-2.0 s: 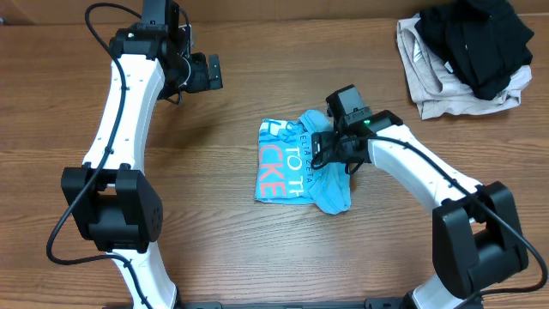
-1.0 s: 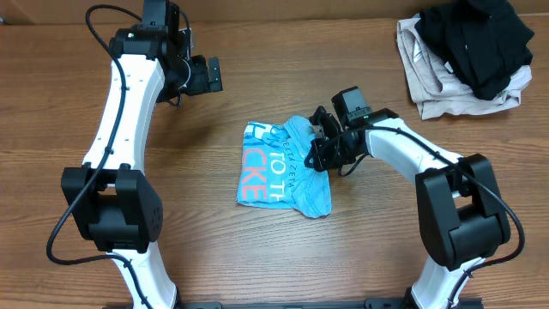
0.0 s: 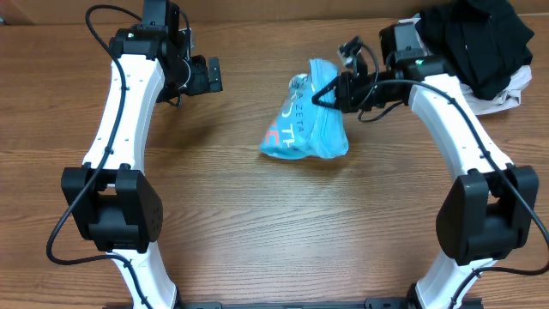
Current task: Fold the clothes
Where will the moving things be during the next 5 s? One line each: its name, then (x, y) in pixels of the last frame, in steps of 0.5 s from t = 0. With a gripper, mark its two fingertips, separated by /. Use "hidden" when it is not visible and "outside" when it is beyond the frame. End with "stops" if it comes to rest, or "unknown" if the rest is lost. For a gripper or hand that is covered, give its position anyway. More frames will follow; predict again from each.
blue printed t-shirt: (308, 118) (370, 64) (451, 11) (484, 4) (490, 32) (493, 41) (496, 45) (495, 45) (489, 49) (481, 55) (481, 54)
robot's right gripper: (317, 98)/(317, 98) (377, 28)/(378, 28) outside outside (512, 26)/(530, 53) (508, 50)/(535, 81) (535, 63)/outside outside (446, 30)/(481, 39) (440, 33)/(478, 41) outside

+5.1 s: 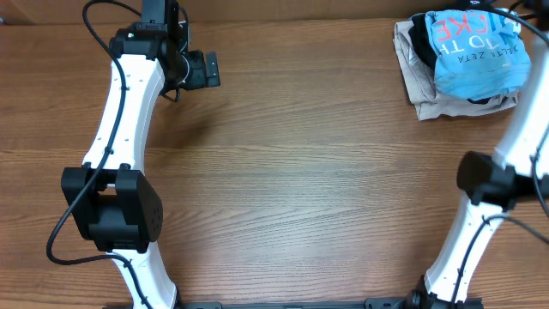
robot's left gripper: (176, 85)/(216, 78) (176, 85)/(216, 78) (176, 85)/(216, 78) (176, 85)/(216, 78) (176, 85)/(216, 78) (176, 85)/(216, 78) (176, 85)/(216, 78) (176, 85)/(216, 78) (176, 85)/(216, 78) (175, 81)/(216, 74) (121, 48)/(173, 40)
robot's right gripper: outside outside outside outside (414, 40)/(477, 32) (382, 156)/(426, 150) (378, 176)/(419, 170) stops

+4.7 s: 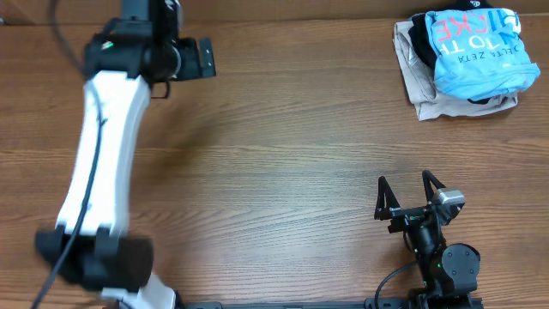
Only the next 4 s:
robot's left gripper: (161, 63)/(207, 57) (139, 97)/(185, 92) (146, 163)/(190, 162) (129, 179)/(174, 172) (132, 186)/(175, 178) stops

